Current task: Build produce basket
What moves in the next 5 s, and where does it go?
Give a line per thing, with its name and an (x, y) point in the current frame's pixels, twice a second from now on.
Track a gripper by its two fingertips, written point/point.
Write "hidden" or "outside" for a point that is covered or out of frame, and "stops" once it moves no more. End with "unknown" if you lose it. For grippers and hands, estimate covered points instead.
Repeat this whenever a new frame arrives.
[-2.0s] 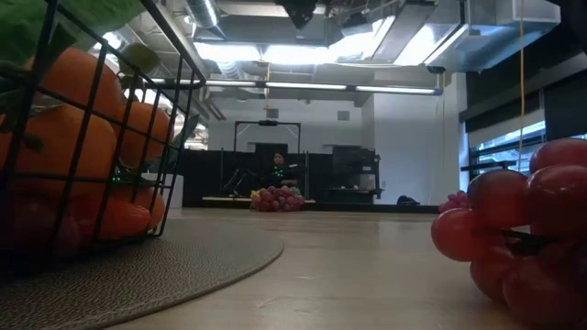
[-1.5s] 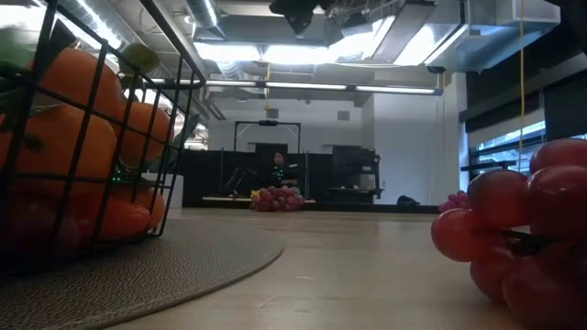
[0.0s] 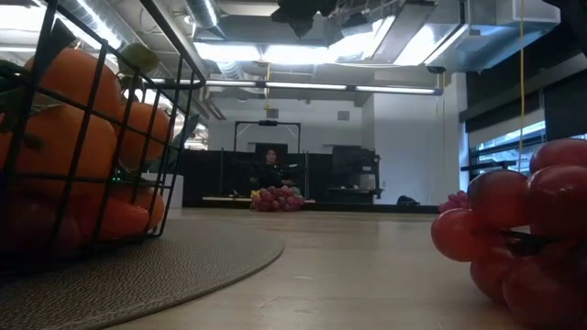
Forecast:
robot's right gripper: (279, 7)/(274, 15) (280, 6)/(274, 15) (280, 7)/(274, 16) (281, 20)/(277, 27) (331, 27)/(327, 34) (384, 7)/(379, 19) outside outside outside outside outside

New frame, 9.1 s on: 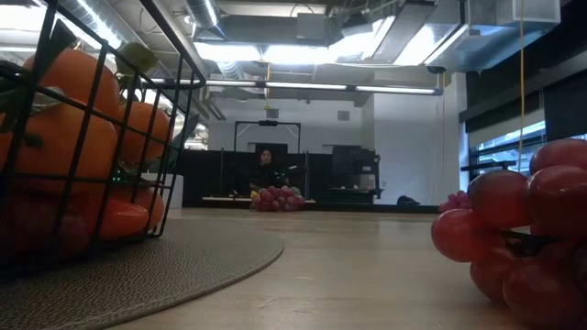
red bell pepper: hidden hidden hidden hidden hidden (69, 2) (66, 8) (61, 19) (59, 29) (66, 33) (66, 33)
robot's right gripper: outside outside outside outside outside outside outside outside/(102, 8) outside outside outside

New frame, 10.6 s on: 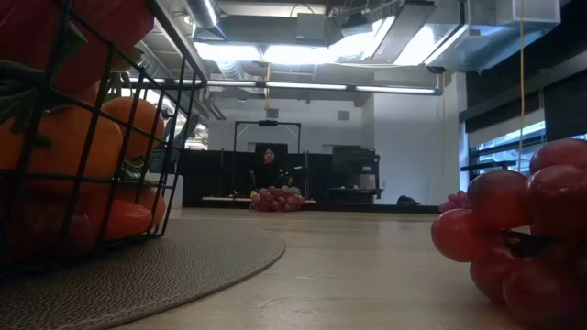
orange with leaves: hidden (564, 57) hidden hidden (151, 5) (122, 54) (113, 70) (110, 75) (106, 84) (108, 91) (110, 97)
robot's right gripper: outside (566, 94)/(567, 99) outside outside outside (112, 12)/(124, 27) (109, 28)/(127, 50) (109, 13)/(133, 42) (123, 22)/(147, 46) (133, 45)/(157, 63) (133, 43)/(158, 59)

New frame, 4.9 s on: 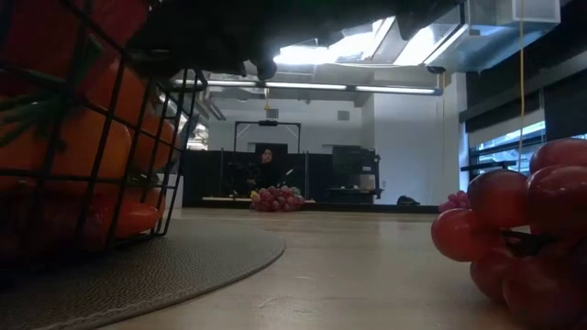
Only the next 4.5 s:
robot's right gripper: (134, 42)/(158, 57) (134, 44)/(158, 60) (178, 2)/(196, 23) outside/(331, 12) (515, 92)/(531, 96) outside outside (568, 201)/(570, 196) (543, 196)/(543, 196) (510, 170)/(510, 170)

